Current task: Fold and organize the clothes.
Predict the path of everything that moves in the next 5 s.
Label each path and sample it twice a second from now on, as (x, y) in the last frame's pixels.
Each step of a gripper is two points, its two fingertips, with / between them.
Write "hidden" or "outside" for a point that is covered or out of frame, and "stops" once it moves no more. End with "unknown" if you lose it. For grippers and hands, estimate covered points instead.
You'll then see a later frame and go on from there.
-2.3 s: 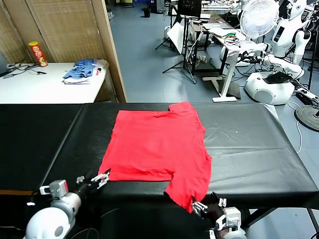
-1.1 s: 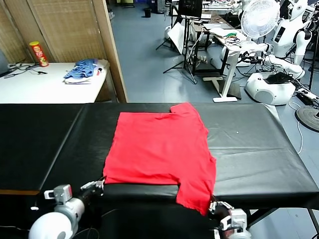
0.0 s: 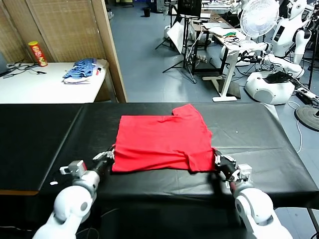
red T-shirt: (165, 140) (165, 140) (165, 140) (167, 142) (168, 153) stops
robot's left gripper: (116, 146)/(117, 146) (111, 147)/(119, 146) (108, 161)/(125, 159) (116, 165)/(117, 165) (112, 173)/(114, 173) (103, 169)/(122, 169) (107, 133)/(124, 132) (113, 127)/(128, 126) (114, 128)/(129, 127) (125, 128)/(127, 128) (119, 123)/(121, 123)
robot's right gripper: (212, 146)/(211, 147) (227, 154)/(210, 157) (220, 167)/(212, 168) (223, 176)/(222, 176) (229, 185)/(223, 185) (240, 162)/(219, 163) (230, 126)/(212, 127) (217, 118)/(202, 119) (207, 123)/(195, 124) (200, 124)/(198, 124) (204, 119)/(203, 119)

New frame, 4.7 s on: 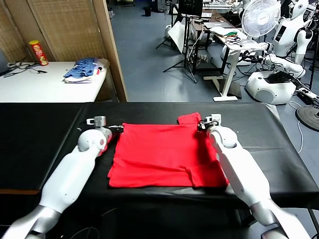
red T-shirt: (167, 154) (165, 153) (166, 160) (166, 164) (166, 164) (166, 164) (166, 163) (163, 161) (163, 161) (164, 161) (153, 159)
robot's left gripper: (124, 126)/(125, 126) (118, 125)/(119, 125) (117, 144)/(119, 144) (118, 158)/(119, 159) (109, 151)/(126, 154) (115, 149)/(131, 148) (119, 146)/(120, 146) (113, 143)/(120, 143) (105, 151)/(121, 149) (110, 162)/(118, 161) (110, 154)/(111, 154)
robot's right gripper: (201, 119)/(200, 119) (210, 123)/(208, 123) (210, 150)/(209, 150) (212, 154)/(208, 155) (236, 141)/(217, 142) (223, 142)/(209, 142) (214, 139)/(212, 139) (217, 141)/(205, 141) (221, 141)/(204, 141) (220, 141)/(203, 140) (223, 139)/(205, 138)

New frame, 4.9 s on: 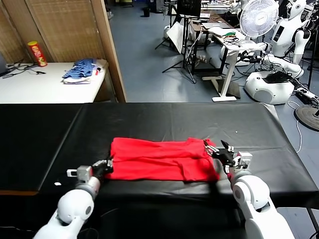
red T-shirt: (161, 160) (118, 154) (132, 155) (141, 155) (148, 156) (150, 156) (151, 155) (151, 155) (149, 155) (129, 150) (83, 136)
robot's left gripper: (115, 157)/(116, 157) (74, 145)/(76, 145) (120, 145)/(122, 145) (154, 147)/(155, 147) (161, 148)/(169, 147) (139, 141)/(156, 140) (122, 147)/(139, 145) (118, 153)/(132, 147) (125, 154)/(131, 150) (113, 144)/(115, 144) (65, 123)/(67, 124)
robot's right gripper: (222, 140)/(204, 139) (222, 139)/(205, 138) (225, 143)/(207, 142) (225, 145)/(207, 144) (217, 144)/(199, 145) (185, 140)/(168, 145) (180, 144)/(164, 152) (186, 138)/(168, 141) (192, 135)/(175, 137) (212, 140)/(193, 140) (215, 142)/(197, 141)

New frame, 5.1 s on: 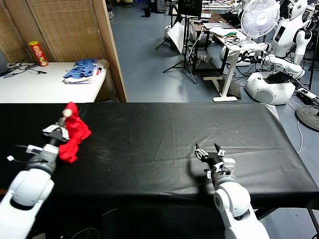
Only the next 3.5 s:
red T-shirt: (73, 132) (114, 148) (123, 153) (125, 153) (136, 150) (139, 149) stops
robot's left gripper: (62, 119)/(64, 120) (125, 144)/(127, 145) (138, 133)/(156, 141) (130, 137)/(149, 144) (122, 141)/(141, 146) (112, 145)/(131, 150) (101, 161)/(121, 163) (85, 183)/(106, 183)
robot's right gripper: (214, 143)/(196, 142) (212, 147)/(193, 147) (179, 155)/(163, 158) (158, 148)/(147, 148) (156, 137)/(154, 138) (189, 133)/(175, 145) (227, 159)/(206, 165) (234, 190)/(210, 191)

